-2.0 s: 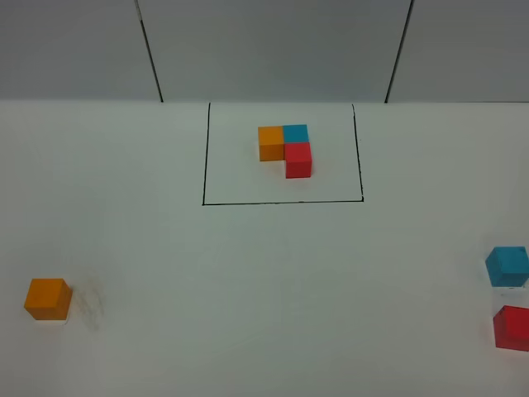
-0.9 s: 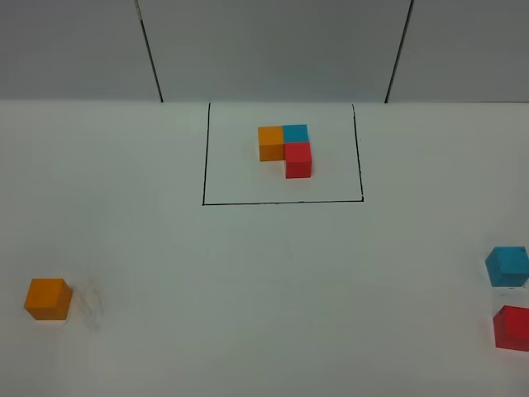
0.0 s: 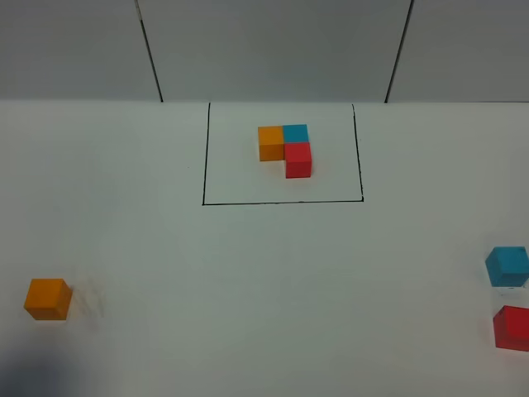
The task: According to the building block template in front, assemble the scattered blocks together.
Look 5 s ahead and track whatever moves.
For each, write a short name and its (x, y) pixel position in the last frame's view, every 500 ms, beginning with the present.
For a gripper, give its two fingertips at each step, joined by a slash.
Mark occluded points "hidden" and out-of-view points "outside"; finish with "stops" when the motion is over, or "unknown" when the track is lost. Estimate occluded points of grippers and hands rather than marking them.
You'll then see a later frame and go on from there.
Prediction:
orange cube: (49, 299) (49, 299) (49, 299) (49, 299) (49, 299) (51, 300) (55, 300) hidden hidden (271, 266) (274, 266)
left gripper: outside (18, 308)/(25, 283) (35, 298)/(43, 271) (49, 300)/(58, 276) (55, 297)/(64, 277) (62, 296)/(70, 278) (71, 302)/(80, 283) (215, 290)/(219, 260) (247, 298)/(253, 265) (272, 304)/(279, 270) (260, 276)/(270, 247)

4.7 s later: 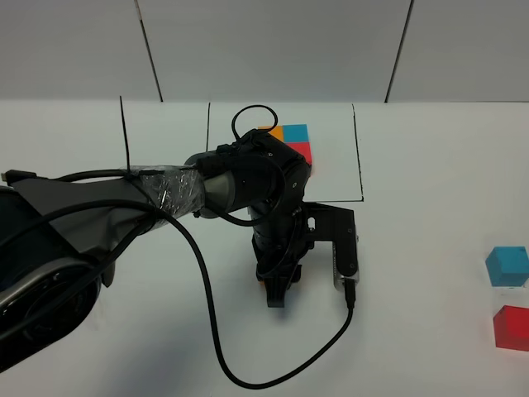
left gripper: (275, 305)/(282, 271) (248, 254)/(261, 228) (196, 196)/(215, 174) (77, 141)/(101, 101) outside outside outside outside outside outside outside

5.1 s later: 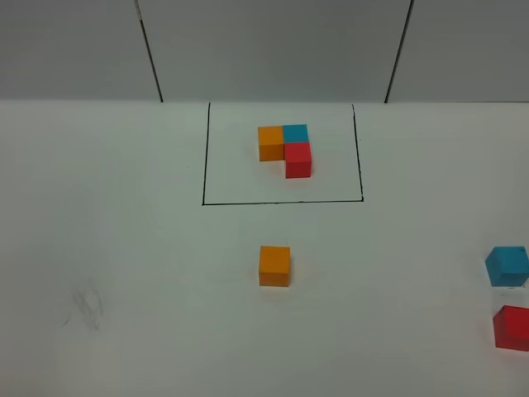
blue cube: (508, 266) (508, 266) (508, 266) (508, 266) (508, 266) (498, 264) (462, 257) (424, 250) (370, 250) (320, 251) (306, 255)
right gripper: outside (522, 250)/(527, 250) (508, 248)/(527, 249) (491, 249)/(527, 251) (477, 260)/(527, 259) (466, 270)/(518, 263) (449, 279)/(477, 255) (428, 287)/(434, 248) (377, 285)/(379, 247) (331, 284)/(328, 247) (319, 289)/(314, 251)

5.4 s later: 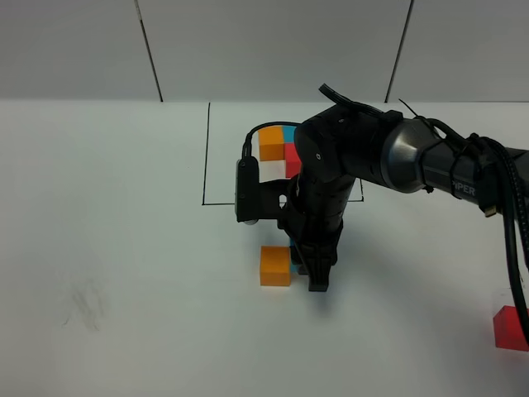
orange cube: (275, 266) (280, 267) (285, 266) (289, 265) (291, 264) (290, 264) stops
blue cube: (305, 255) (310, 257) (315, 258) (319, 260) (322, 263) (320, 265) stops
right gripper: (317, 289)/(313, 251) (322, 291)/(318, 252) (325, 291)/(323, 253) (328, 293)/(326, 255) (330, 295)/(328, 257) (328, 298)/(325, 258) (328, 299)/(324, 259) (313, 299)/(324, 258) (379, 273)/(447, 248) (418, 285)/(487, 269) (447, 306)/(506, 295)

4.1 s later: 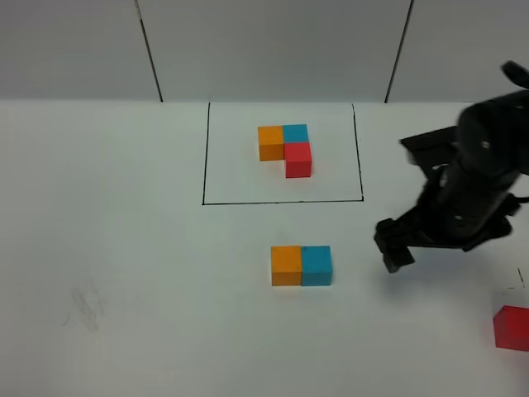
red cube: (513, 328) (513, 328) (513, 328) (513, 328) (498, 321) (450, 327) (378, 333) (335, 325) (311, 321) (313, 311) (315, 301)
right gripper: (393, 268)/(471, 246) (423, 288)/(490, 273) (452, 309)/(509, 299) (481, 329)/(527, 326) (474, 327)/(517, 323) (431, 333)/(472, 331) (357, 337)/(403, 338) (311, 328)/(360, 329) (288, 323)/(334, 323) (290, 316)/(336, 315) (291, 309)/(338, 307)

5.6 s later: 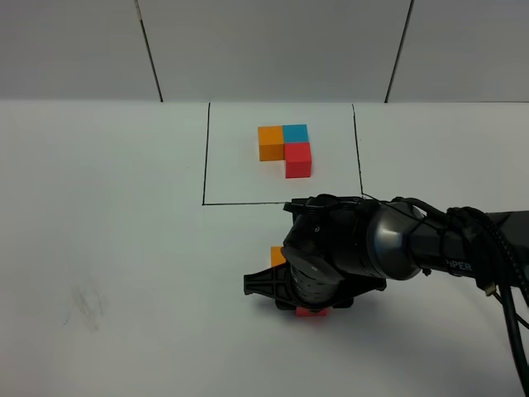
right gripper: (289, 305)/(335, 304) (291, 305)/(338, 304) (294, 303)/(340, 301) (295, 301)/(341, 300) (290, 302)/(346, 300) (283, 306)/(359, 303) (278, 315)/(382, 305) (286, 313)/(388, 277) outside outside outside

